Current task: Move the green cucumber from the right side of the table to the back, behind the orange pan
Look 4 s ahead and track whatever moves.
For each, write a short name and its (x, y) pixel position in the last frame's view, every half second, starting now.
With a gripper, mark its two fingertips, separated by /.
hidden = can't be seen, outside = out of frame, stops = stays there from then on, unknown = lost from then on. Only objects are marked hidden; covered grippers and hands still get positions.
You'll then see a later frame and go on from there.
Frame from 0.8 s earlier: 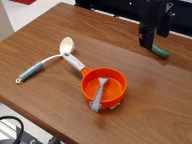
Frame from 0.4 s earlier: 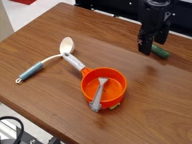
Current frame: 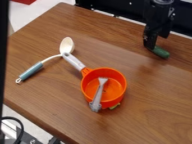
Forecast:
green cucumber: (158, 51) (158, 51) (157, 52) (150, 51) (125, 42) (100, 33) (96, 35) (95, 36) (95, 36)
black robot gripper: (151, 50)/(164, 38) (148, 54)/(160, 44) (151, 56)/(158, 49) (144, 55)/(151, 48) (120, 46)/(126, 40) (96, 37)/(102, 31) (90, 38)/(97, 32) (90, 38)/(101, 29) (89, 37)/(103, 27)

